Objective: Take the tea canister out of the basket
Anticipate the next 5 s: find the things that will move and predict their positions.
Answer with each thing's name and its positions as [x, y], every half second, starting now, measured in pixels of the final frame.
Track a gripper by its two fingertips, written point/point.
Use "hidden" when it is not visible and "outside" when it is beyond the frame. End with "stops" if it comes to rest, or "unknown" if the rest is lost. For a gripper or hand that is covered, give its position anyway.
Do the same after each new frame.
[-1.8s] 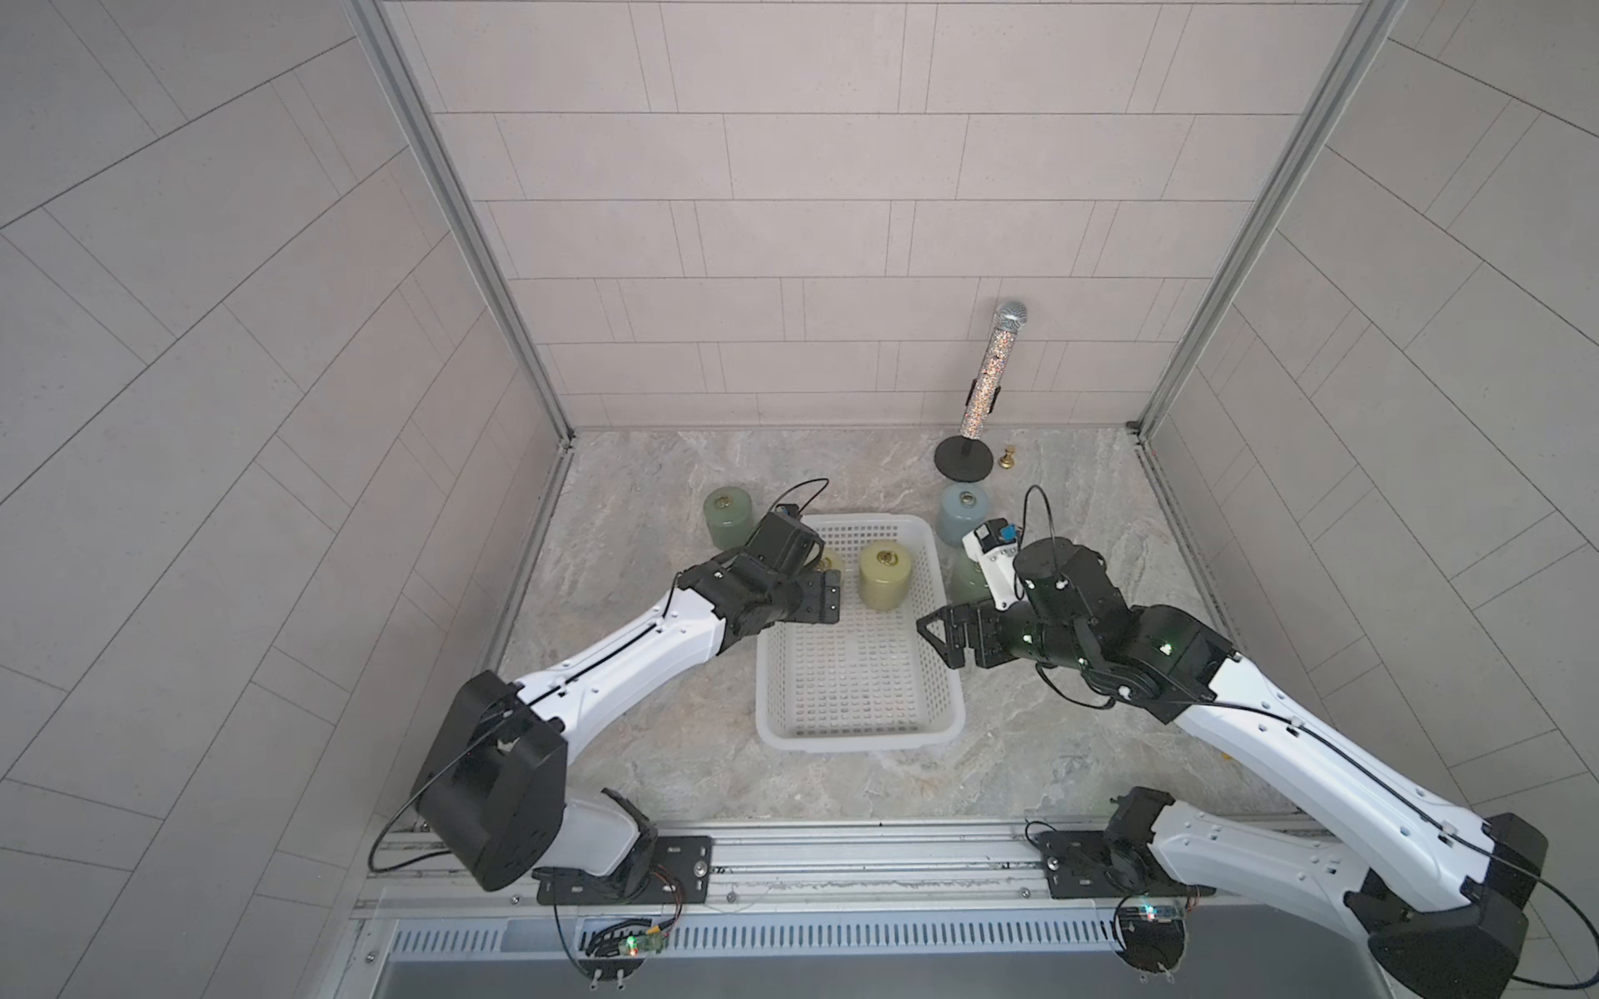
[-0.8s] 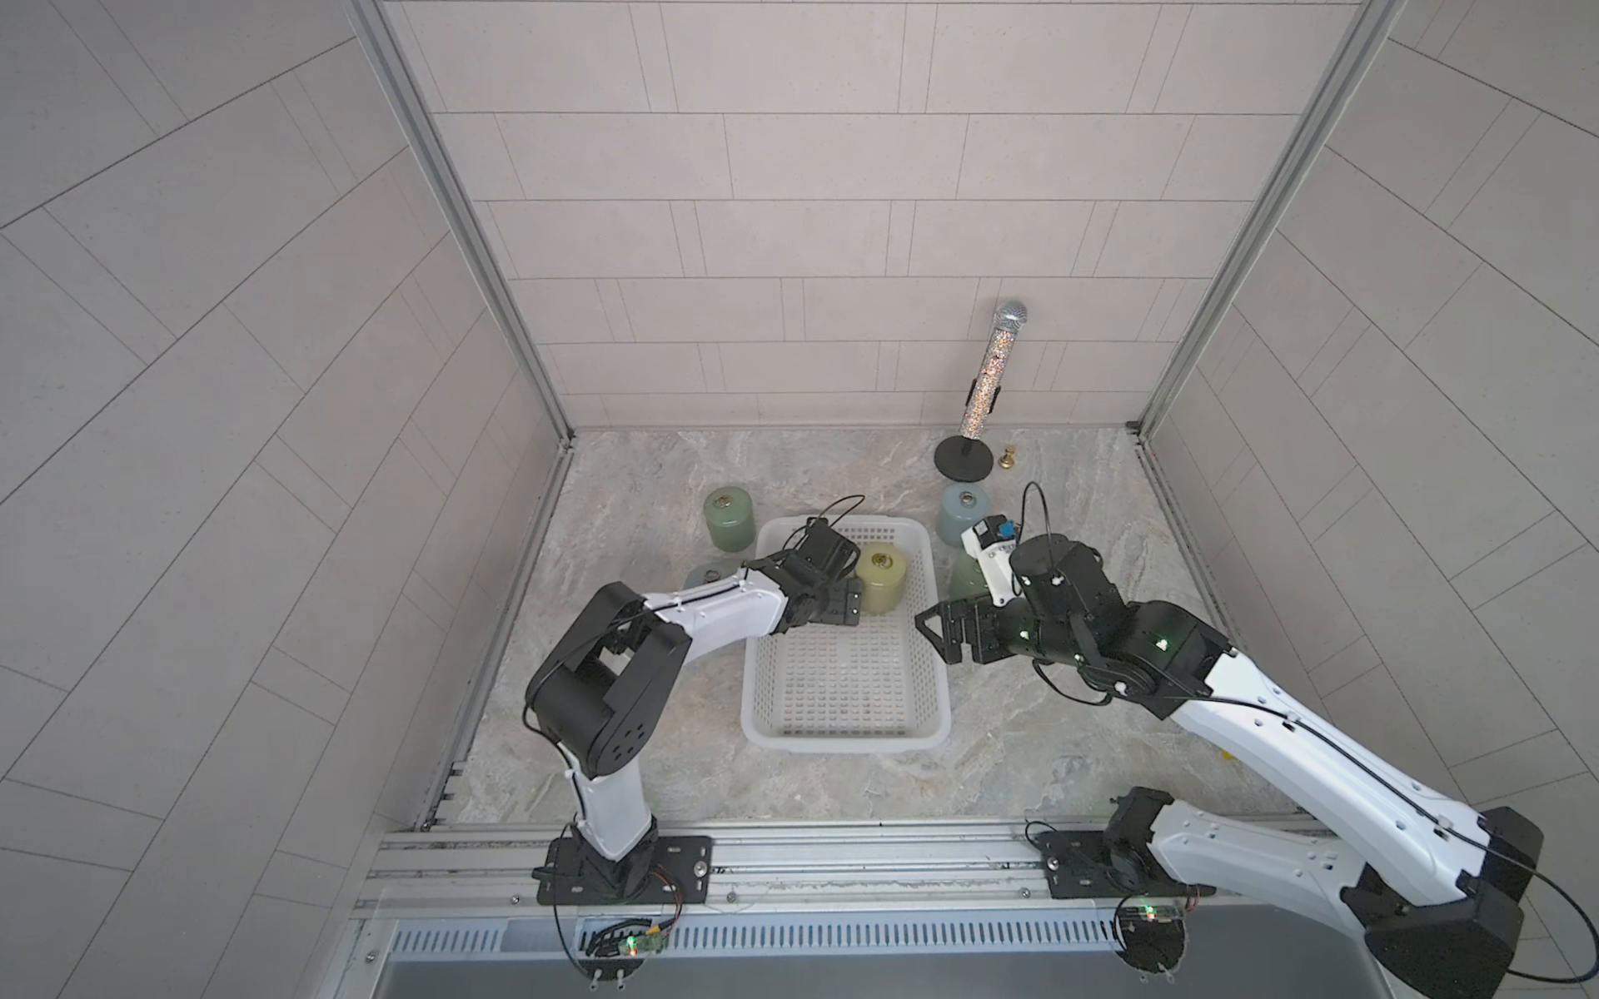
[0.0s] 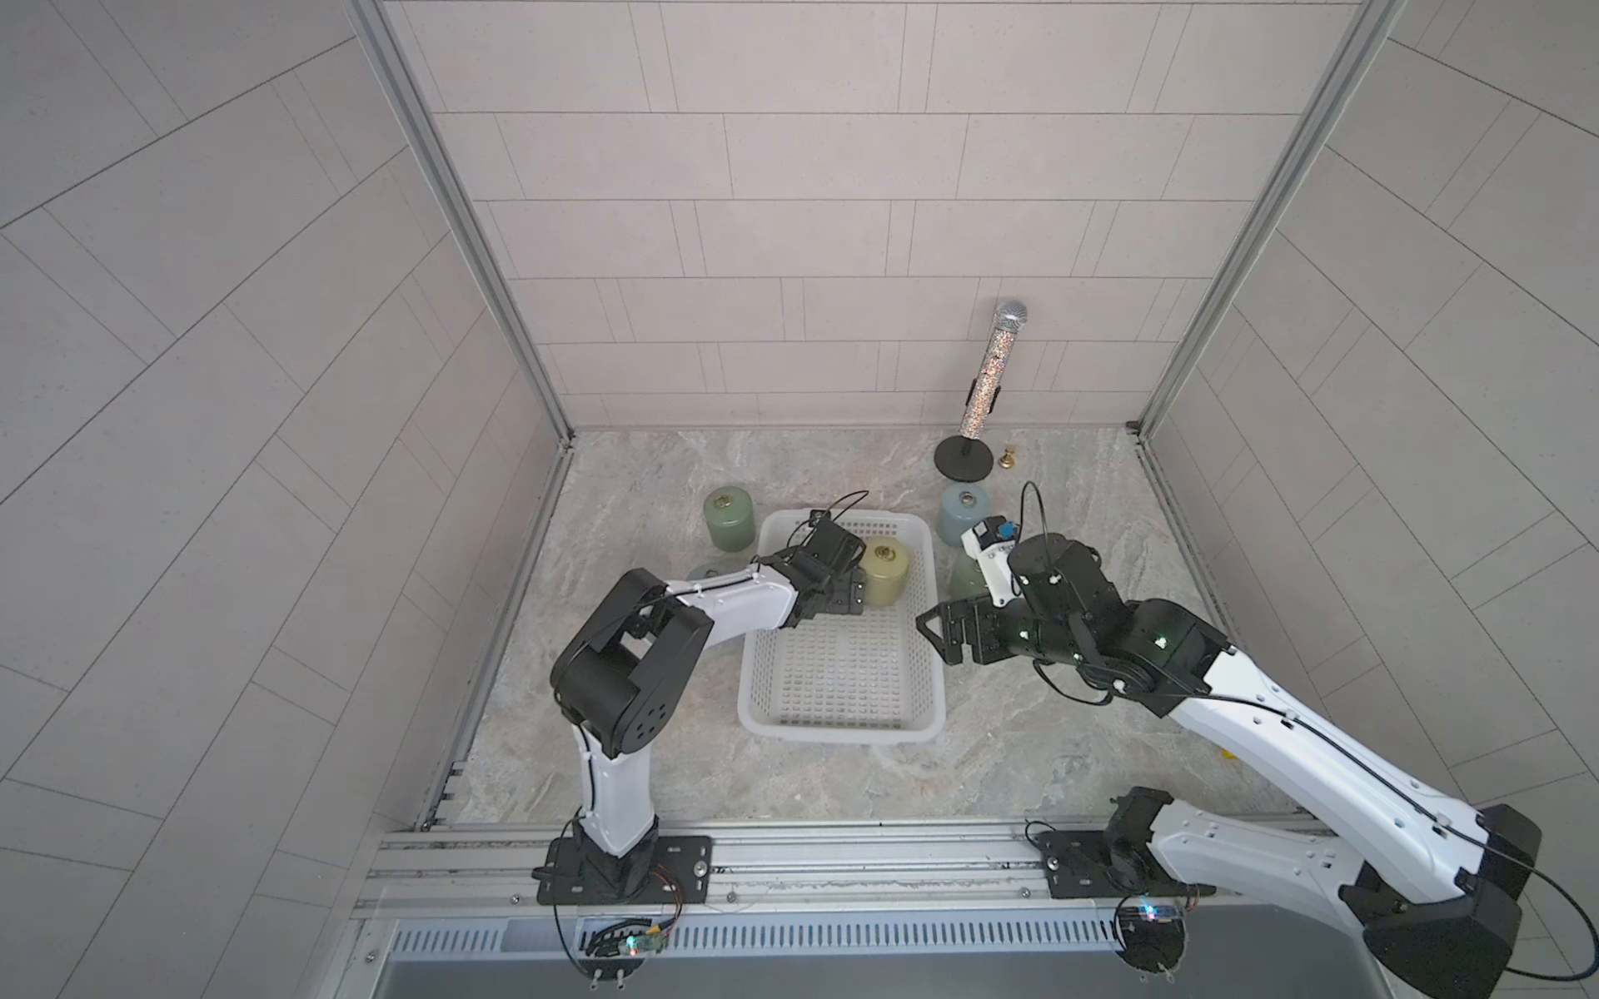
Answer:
yellow tea canister: hidden hidden hidden hidden hidden hidden [711, 601] [697, 644] hidden hidden hidden
left gripper: [857, 609]/[859, 574] [856, 607]/[858, 572] [855, 604]/[857, 569] [849, 602]/[852, 567] [842, 594]/[844, 557] [786, 621]/[785, 577] [743, 662]/[740, 615] [732, 704]/[728, 659] [741, 714]/[737, 668] [749, 712]/[748, 665] [754, 702]/[751, 656]
right gripper: [914, 619]/[947, 662] [916, 619]/[947, 662] [917, 619]/[947, 662] [917, 619]/[947, 662] [912, 617]/[944, 659] [884, 625]/[916, 664] [861, 628]/[894, 666] [852, 628]/[888, 665] stops

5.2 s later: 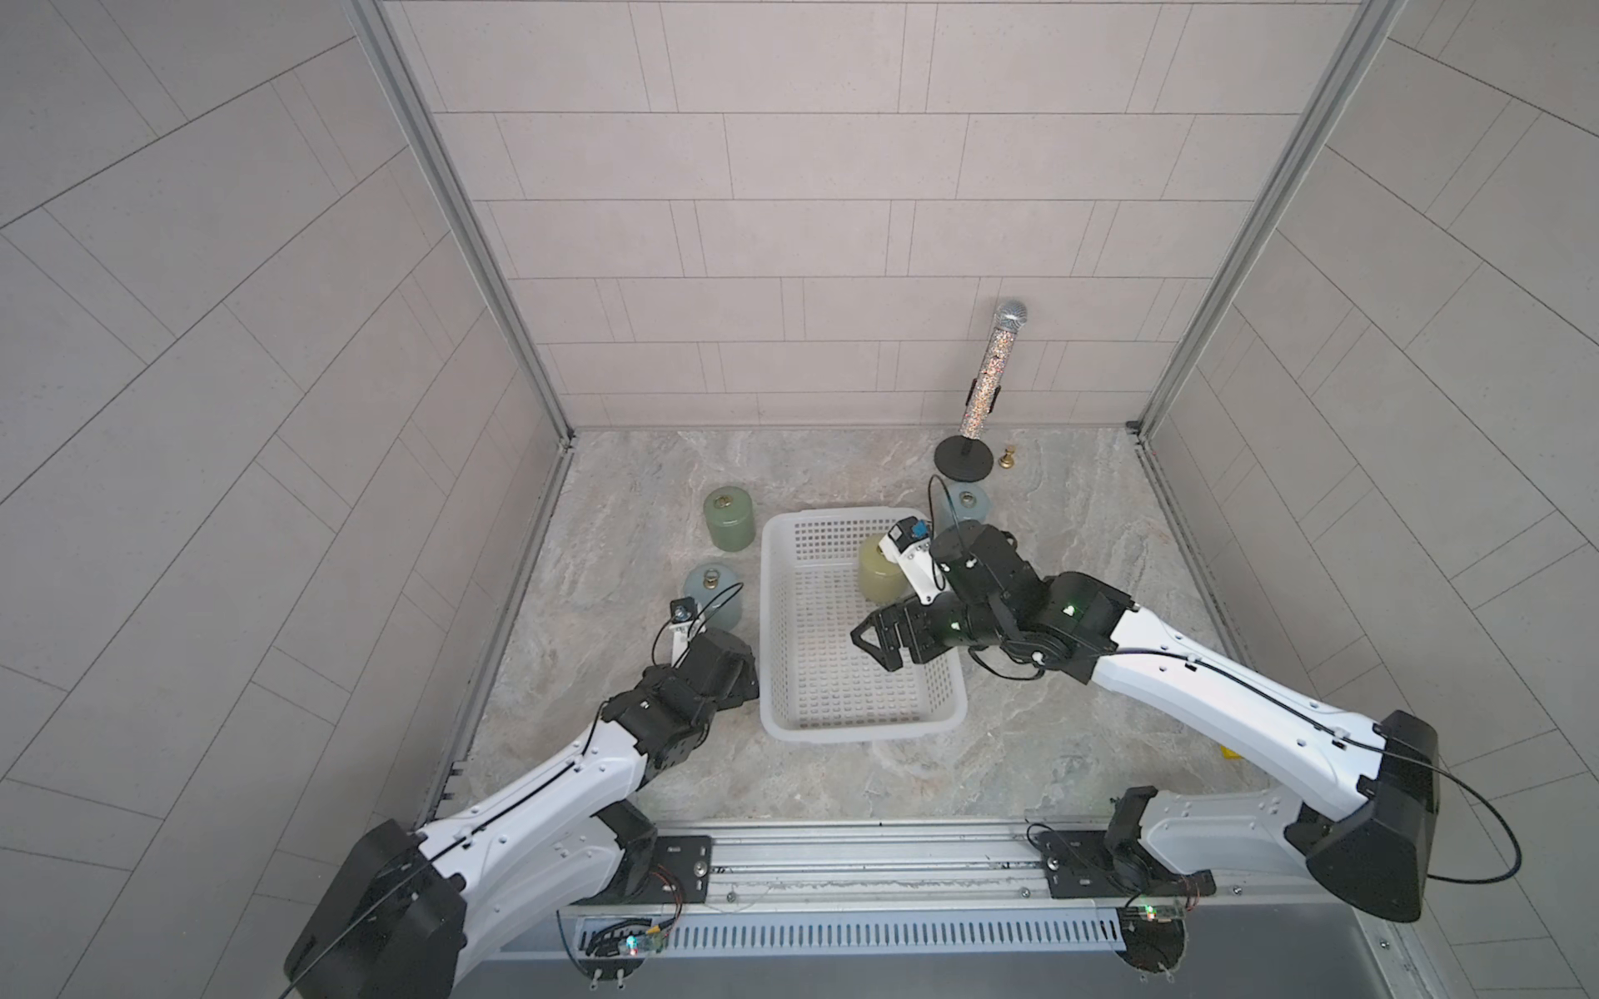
left gripper: [755, 697]/[750, 652] [760, 672]/[753, 624] [764, 647]/[757, 597] [770, 660]/[771, 612] [776, 673]/[785, 627] [782, 687]/[799, 642] [780, 690]/[798, 647] [780, 692]/[797, 649] [784, 692]/[803, 649] [797, 684]/[819, 642] [807, 689]/[832, 647]
right gripper: [849, 634]/[887, 669] [857, 623]/[884, 661] [864, 612]/[882, 652] [856, 595]/[869, 635] [848, 579]/[857, 619] [839, 562]/[844, 602] [839, 559]/[844, 599] [839, 559]/[844, 599] [859, 545]/[864, 590] [924, 559]/[929, 609] [984, 609]/[984, 654]

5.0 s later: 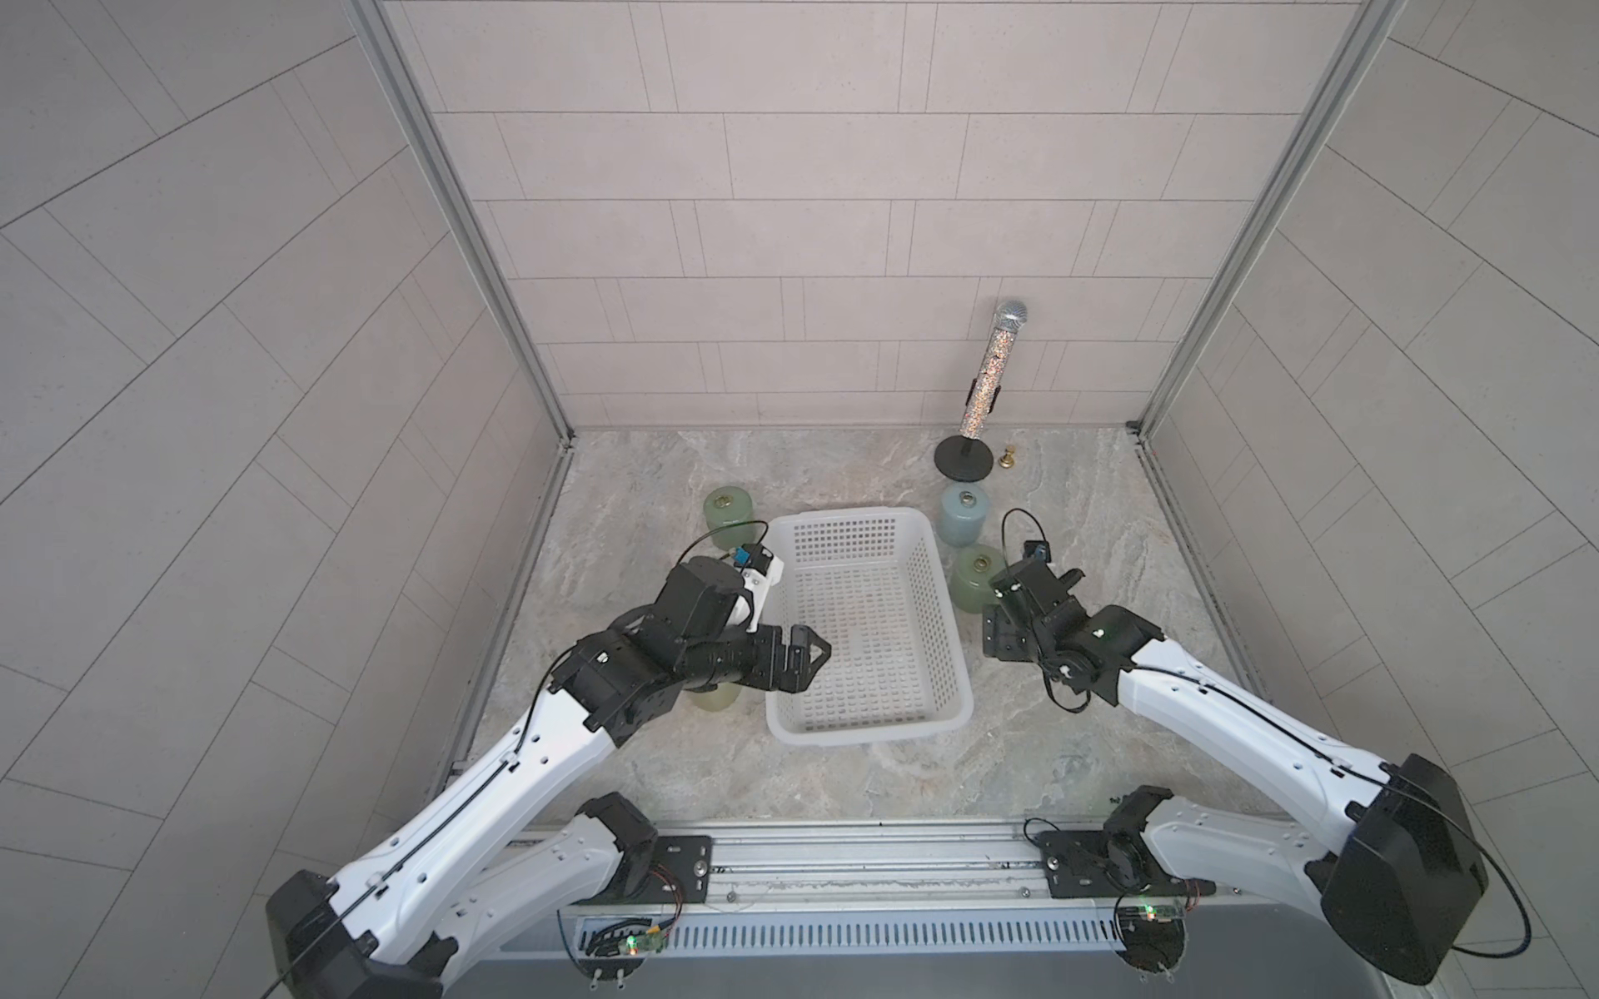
left gripper: [807, 689]/[832, 647] [807, 689]/[832, 649] [807, 687]/[832, 647] [807, 687]/[832, 647] [807, 687]/[832, 647] [807, 687]/[832, 647] [790, 665]/[800, 615] [729, 607]/[722, 554] [547, 594]/[595, 577] [572, 599]/[625, 587] [588, 590]/[667, 574]
right gripper: [984, 609]/[984, 654] [977, 634]/[979, 679] [967, 639]/[972, 684] [964, 639]/[972, 687] [959, 642]/[967, 689] [959, 631]/[963, 677] [983, 594]/[984, 641] [1037, 539]/[1027, 587] [1079, 542]/[1072, 584] [1052, 574]/[1159, 599] [1041, 567]/[1138, 585]

